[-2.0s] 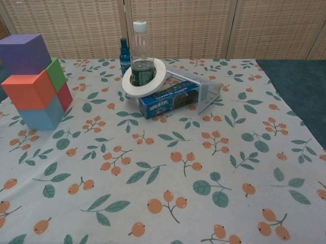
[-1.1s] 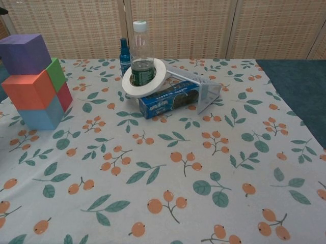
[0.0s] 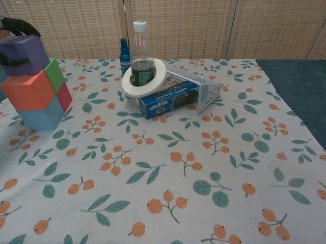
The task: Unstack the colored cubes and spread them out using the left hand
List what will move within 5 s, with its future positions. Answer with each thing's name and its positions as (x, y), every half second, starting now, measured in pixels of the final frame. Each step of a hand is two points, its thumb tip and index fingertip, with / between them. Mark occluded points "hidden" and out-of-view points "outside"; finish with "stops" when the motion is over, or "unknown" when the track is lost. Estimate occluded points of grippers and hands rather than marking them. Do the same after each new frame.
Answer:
purple cube: (23, 56) (20, 39) (8, 80) hidden hidden (2, 150) stops
orange cube: (29, 90) (29, 90) (30, 89) (30, 89) (30, 89) (30, 89) (30, 89) (31, 90) (35, 104) (68, 144) (78, 142)
light blue cube: (41, 111) (41, 111) (41, 111) (41, 111) (41, 111) (41, 111) (41, 111) (41, 111) (44, 113) (57, 120) (67, 121)
left robot hand: (29, 60)/(41, 36) (25, 45)/(36, 17) outside outside outside outside (7, 99)/(22, 56) (23, 108)/(40, 67) (21, 115)/(43, 76) (30, 129)/(59, 82) (24, 132)/(51, 83)

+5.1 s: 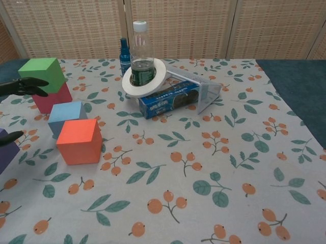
orange cube: (80, 141) (80, 141) (80, 140) (81, 142) (76, 149) (62, 166) (60, 173) stops
green cube: (43, 75) (43, 75) (43, 75) (43, 75) (43, 75) (43, 75) (43, 75) (43, 75) (43, 75) (41, 75) (20, 58)
left robot hand: (23, 133)/(49, 83) (46, 155)/(74, 111) (69, 156)/(98, 115) (77, 156)/(103, 113) (72, 162)/(98, 130) (54, 180)/(87, 136) (45, 157)/(74, 105) (38, 88)/(52, 43) (47, 84)/(60, 48) (49, 84)/(59, 62) (30, 66)/(37, 45)

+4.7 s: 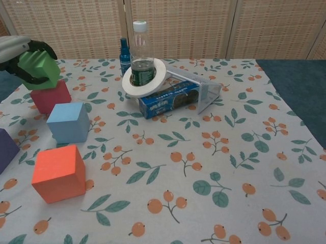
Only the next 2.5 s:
green cube: (39, 70) (13, 60) (6, 90) (3, 109) stops
left robot hand: (48, 79)/(57, 59) (22, 68)/(29, 46) (10, 99)/(20, 70) (2, 111)/(14, 77) (0, 102)/(12, 66) outside

